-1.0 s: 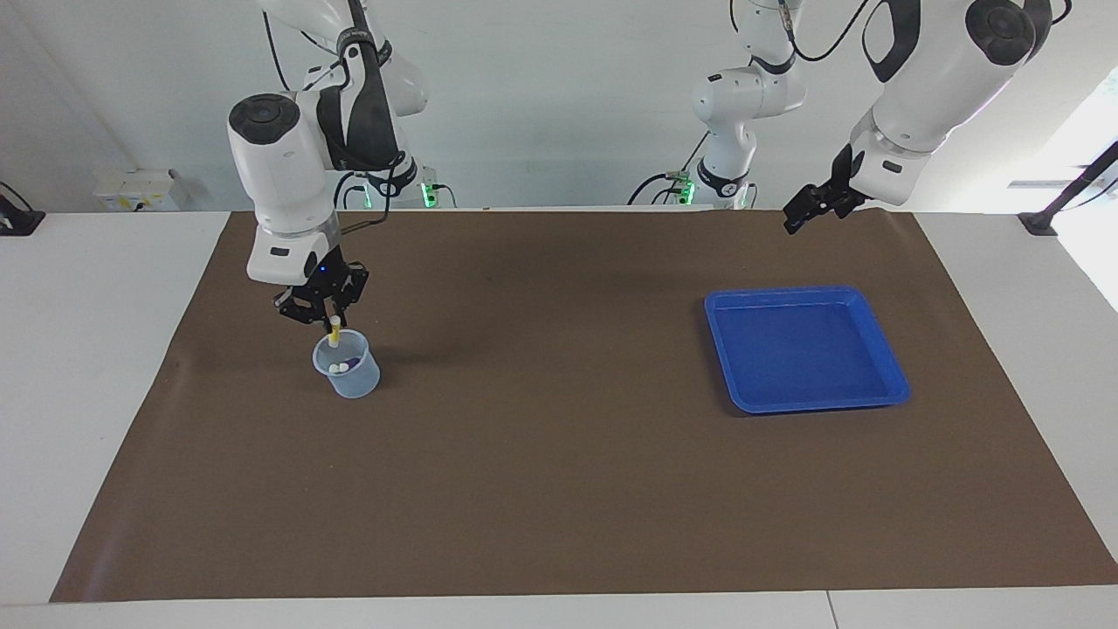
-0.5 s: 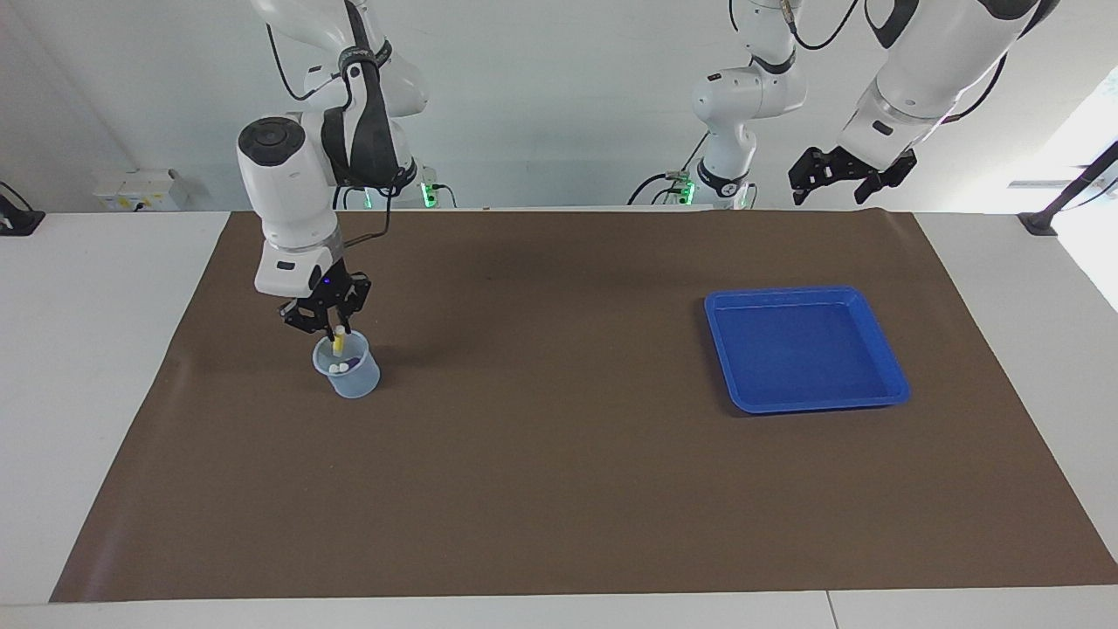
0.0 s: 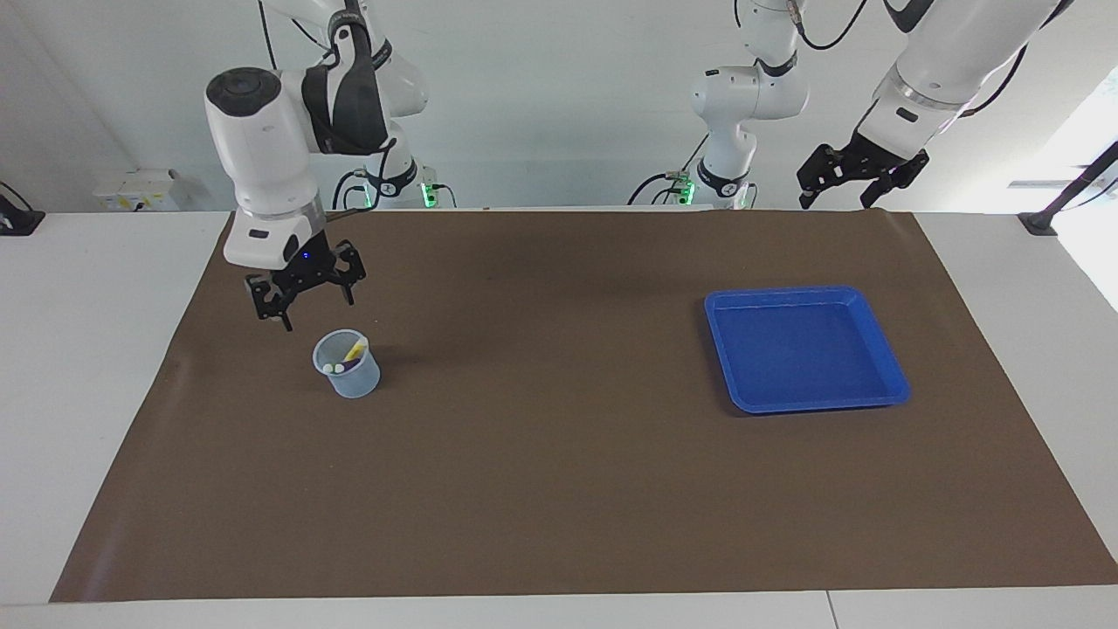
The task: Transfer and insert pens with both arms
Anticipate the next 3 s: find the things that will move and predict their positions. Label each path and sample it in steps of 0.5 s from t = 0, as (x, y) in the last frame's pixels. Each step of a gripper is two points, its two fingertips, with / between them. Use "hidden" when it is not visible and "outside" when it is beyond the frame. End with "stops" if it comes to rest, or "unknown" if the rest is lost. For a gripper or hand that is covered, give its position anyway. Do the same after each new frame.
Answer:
robot's right gripper: (291, 326)/(346, 303) (232, 238)/(299, 223) (220, 249)/(287, 239) (217, 252)/(284, 245) (214, 249)/(281, 242) (198, 246)/(265, 241) (208, 244)/(274, 239)

